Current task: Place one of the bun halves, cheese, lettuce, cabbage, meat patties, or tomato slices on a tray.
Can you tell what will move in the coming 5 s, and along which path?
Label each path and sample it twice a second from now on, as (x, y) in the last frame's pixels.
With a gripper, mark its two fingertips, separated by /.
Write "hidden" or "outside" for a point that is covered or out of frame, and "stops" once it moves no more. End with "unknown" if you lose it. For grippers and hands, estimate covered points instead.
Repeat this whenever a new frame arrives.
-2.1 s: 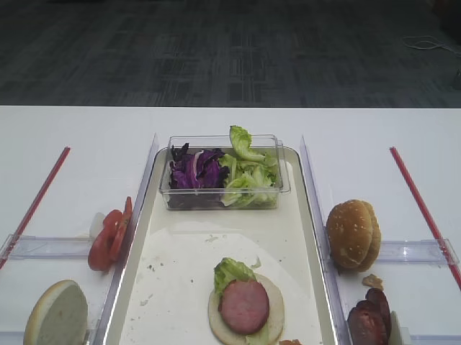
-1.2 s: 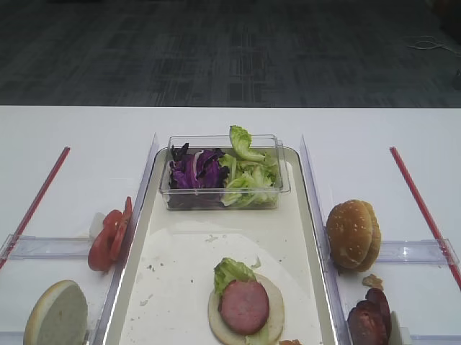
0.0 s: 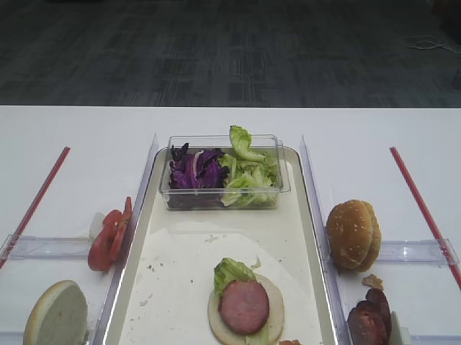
robot's left gripper: outside outside outside outside outside/(20, 162) (28, 142)/(56, 142) (50, 138)/(76, 138) (61, 145)/(86, 143) (112, 147)/(136, 146) (150, 150)/(173, 149) (167, 150)/(190, 148)

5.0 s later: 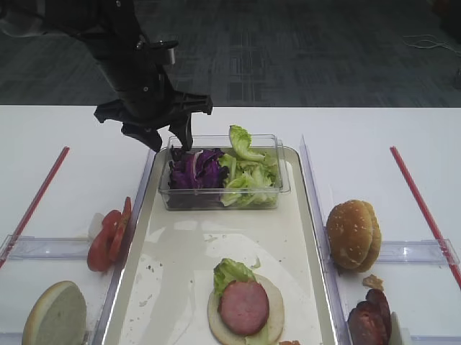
purple cabbage strip: (192, 170) (192, 170) (192, 170) (192, 170) (192, 170) (192, 170) (192, 170) (192, 171) (190, 170) (188, 169) (186, 161)
robot's left gripper: (166, 150)/(189, 148) (179, 148)/(202, 147) (185, 154)/(208, 152) (189, 166)/(209, 164) (186, 163)/(204, 161) (184, 161)/(202, 158) (187, 174)/(204, 172) (191, 173)/(202, 172) (194, 175)/(196, 175) (190, 171)/(193, 171) (189, 169)/(192, 169)

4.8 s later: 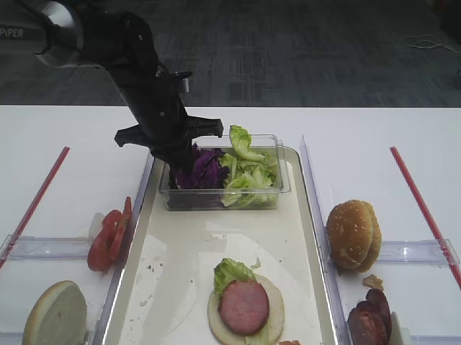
purple cabbage strip: (187, 167) (185, 150) (177, 144) (179, 140) (161, 153) (134, 187) (107, 227) (138, 243) (187, 262) (200, 271) (210, 280)
robot's left gripper: (189, 172)/(192, 172) (188, 156)/(190, 156) (178, 150)/(181, 150) (177, 149)/(179, 149) (166, 157)/(169, 157) (131, 188)/(134, 189) (111, 227)/(114, 228) (146, 244)/(149, 246) (197, 262)/(199, 264) (209, 267)/(212, 270) (217, 278)/(220, 281)

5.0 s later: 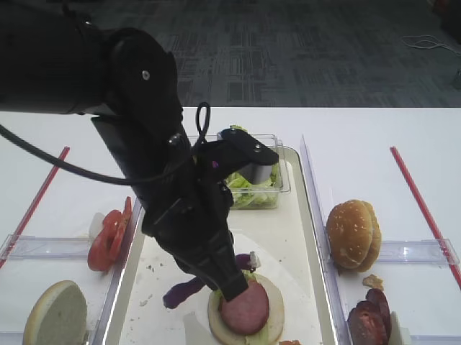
purple cabbage strip: (210, 280) (226, 293) (236, 302) (240, 306) (242, 308) (243, 312) (247, 316) (248, 315) stops
robot's left gripper: (219, 282)/(221, 285) (234, 306)/(236, 310) (245, 307)/(247, 311) (248, 304)/(251, 307) (249, 308)/(251, 310) (247, 303)/(256, 311) (243, 299)/(261, 315) (257, 272)/(276, 288) (239, 233)/(258, 246) (226, 192)/(246, 201) (196, 165)/(215, 173)

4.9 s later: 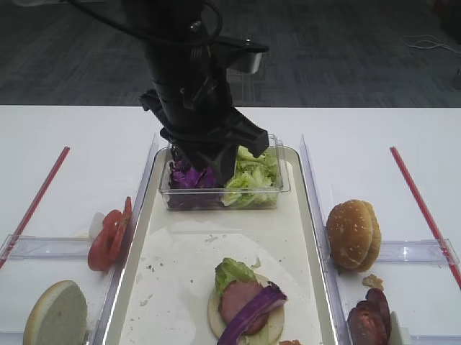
robot's left gripper: (207, 171)/(225, 180) (151, 144)/(170, 149) (81, 125)/(100, 128) (24, 116)/(44, 117) outside/(21, 119) outside outside outside outside outside outside

